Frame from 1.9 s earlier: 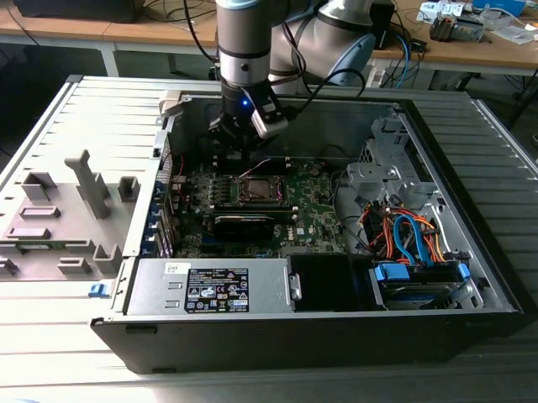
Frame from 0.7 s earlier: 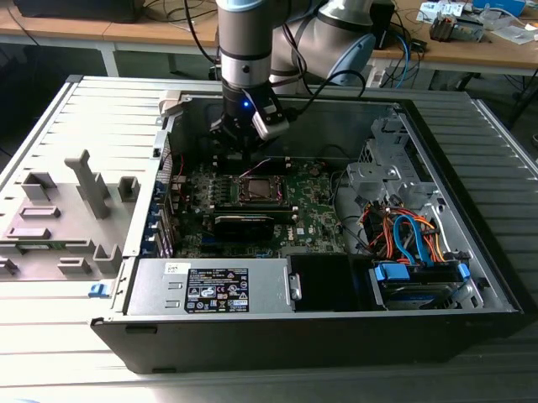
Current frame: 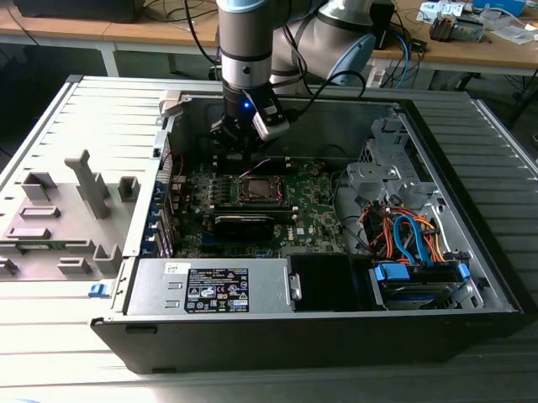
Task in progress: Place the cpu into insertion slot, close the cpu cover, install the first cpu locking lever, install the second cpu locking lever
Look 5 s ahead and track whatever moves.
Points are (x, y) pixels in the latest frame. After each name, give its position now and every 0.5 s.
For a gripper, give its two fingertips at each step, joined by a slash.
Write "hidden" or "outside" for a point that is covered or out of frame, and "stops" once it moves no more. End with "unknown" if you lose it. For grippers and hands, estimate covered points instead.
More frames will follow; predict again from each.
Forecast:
gripper: (247, 166)/(246, 166) (247, 167)/(247, 167) (248, 167)/(247, 167) (248, 167)/(247, 167) (248, 168)/(247, 168) (248, 168)/(247, 168) (248, 169)/(248, 169) (250, 169)/(250, 169) (253, 170)/(253, 170) (257, 171)/(257, 171) (260, 171)/(260, 171)

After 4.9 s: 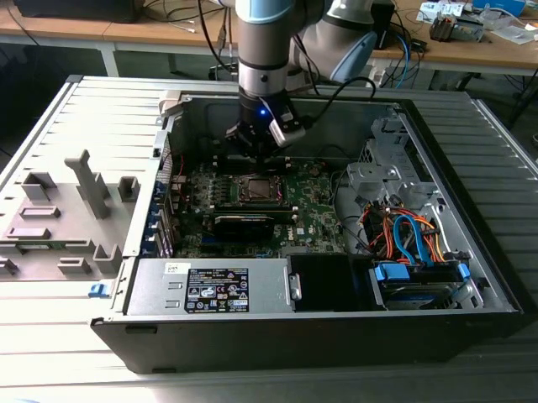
gripper: (260, 171)/(259, 171) (262, 172)/(261, 172) (263, 173)/(262, 173) (264, 174)/(263, 174) (266, 175)/(265, 175) (267, 176)/(266, 176) (267, 175)/(267, 175) (268, 169)/(267, 169) (268, 171)/(268, 171) (269, 181)/(268, 181) (270, 184)/(269, 184)

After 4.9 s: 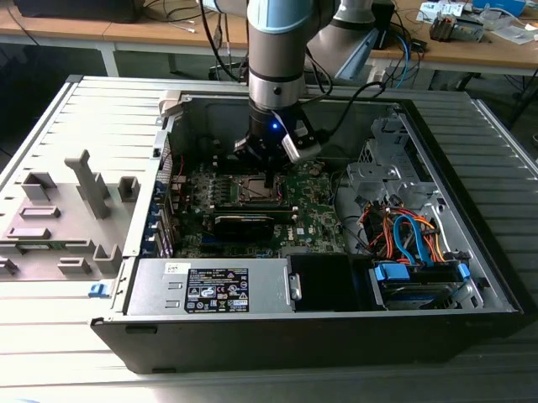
gripper: (269, 185)/(269, 185) (270, 175)/(270, 175) (271, 169)/(270, 169) (271, 169)/(270, 169) (271, 169)/(270, 169) (271, 169)/(270, 169) (271, 173)/(270, 173) (272, 178)/(272, 178) (273, 184)/(272, 184) stops

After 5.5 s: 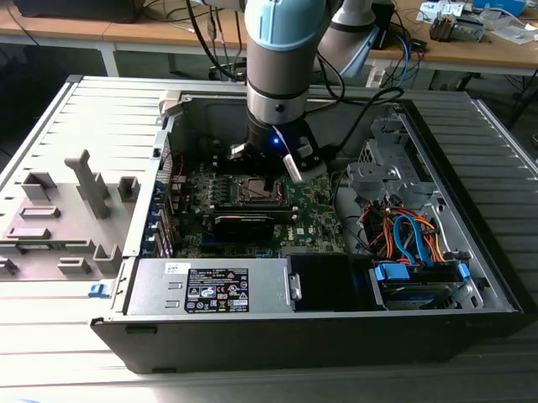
gripper: (269, 187)/(268, 187) (264, 189)/(263, 189) (258, 193)/(257, 193) (253, 196)/(253, 196) (250, 199)/(249, 199) (249, 201)/(248, 201) (246, 203)/(246, 203) (243, 204)/(242, 204) (240, 205)/(239, 205) stops

